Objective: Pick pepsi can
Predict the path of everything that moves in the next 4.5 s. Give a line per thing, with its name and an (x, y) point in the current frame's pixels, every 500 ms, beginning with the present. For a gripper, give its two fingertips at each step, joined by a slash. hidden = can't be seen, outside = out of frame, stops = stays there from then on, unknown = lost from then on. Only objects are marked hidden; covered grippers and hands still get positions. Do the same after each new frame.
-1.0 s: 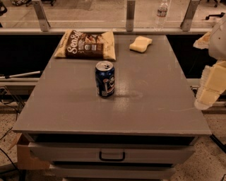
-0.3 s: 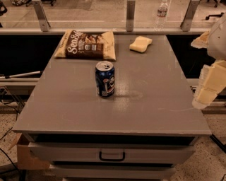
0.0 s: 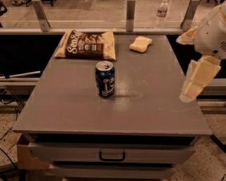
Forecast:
blue pepsi can: (105, 79) (105, 79) (105, 79) (105, 79) (105, 79) (105, 79) (106, 77) (108, 74) (113, 66) (117, 60)
robot gripper: (184, 99)/(177, 41) (155, 95)/(146, 41) (132, 92)/(121, 43) (120, 94)/(108, 47) (115, 95)/(101, 51) (108, 91)/(99, 62) (107, 86)/(99, 64) (109, 82)/(102, 60) (114, 73)/(106, 52) (118, 67)/(110, 44)

